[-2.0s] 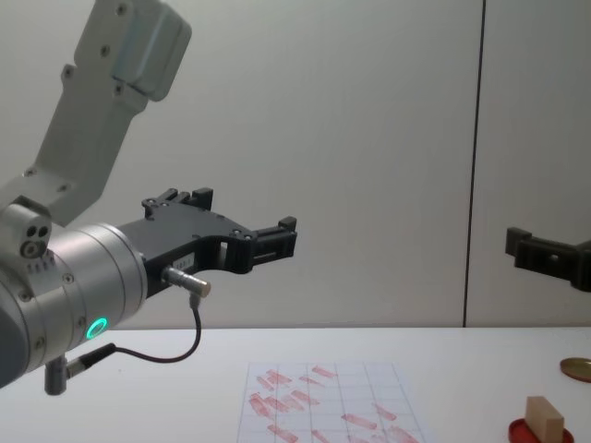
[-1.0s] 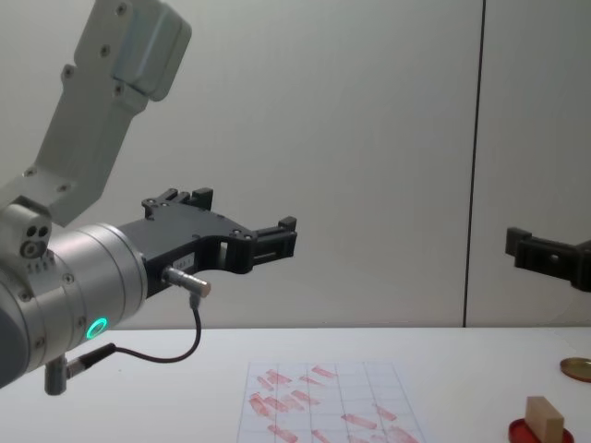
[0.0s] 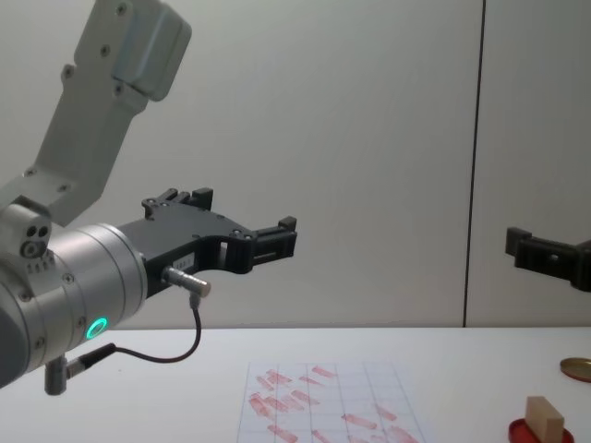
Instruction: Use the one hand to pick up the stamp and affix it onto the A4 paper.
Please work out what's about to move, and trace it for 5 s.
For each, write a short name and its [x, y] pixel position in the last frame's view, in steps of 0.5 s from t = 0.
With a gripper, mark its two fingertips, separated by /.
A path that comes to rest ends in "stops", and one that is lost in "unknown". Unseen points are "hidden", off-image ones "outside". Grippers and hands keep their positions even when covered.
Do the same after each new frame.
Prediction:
right gripper: [513, 241]/[589, 246] [513, 265]/[589, 268] [518, 296]/[589, 295] [520, 332]/[589, 328] [519, 366]/[589, 362] [515, 393]/[586, 388] [507, 409]/[572, 403] [516, 418]/[563, 413] [530, 425]/[555, 421] [533, 430]/[558, 425] [520, 419]/[545, 415]

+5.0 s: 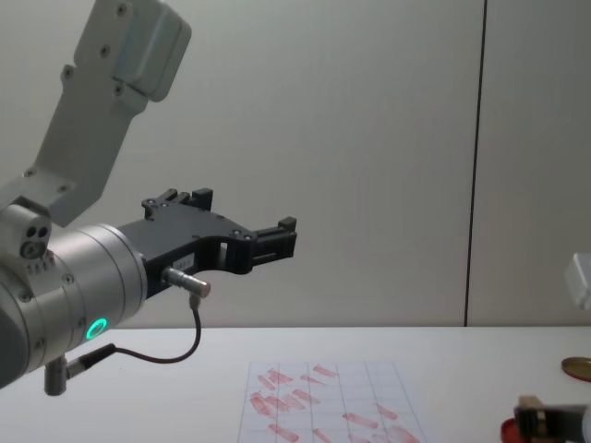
tan rectangular stamp: [536, 420] [512, 352] [469, 372] [426, 393] [400, 407] [399, 412] [401, 415] [401, 414] [389, 349] [436, 356] [483, 364]
right gripper: [520, 419]/[545, 415] [498, 350]/[521, 346] [455, 371]/[477, 367] [412, 393]/[434, 387] [384, 408]/[407, 402] [382, 413]/[405, 406] [383, 416]/[407, 410] [383, 415]/[407, 409] [375, 351]/[397, 346] [420, 357]/[443, 352] [465, 364]/[489, 358]

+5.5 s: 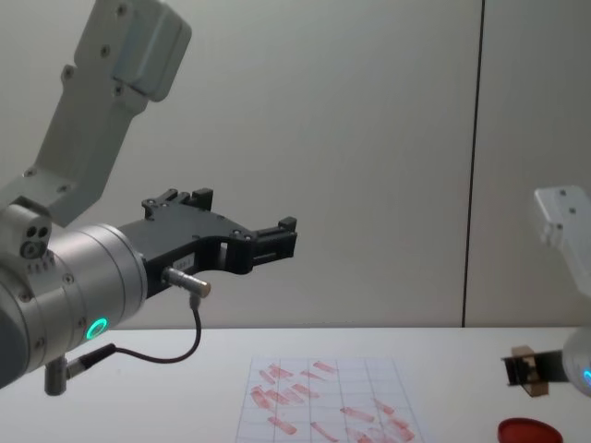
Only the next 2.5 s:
tan rectangular stamp: [530, 371] [531, 392] [532, 414] [531, 419] stops
right gripper: [510, 370]/[536, 365] [509, 387]/[537, 380] [508, 404]/[539, 396] [503, 378]/[549, 368] [496, 341]/[560, 330] [490, 312]/[570, 300]

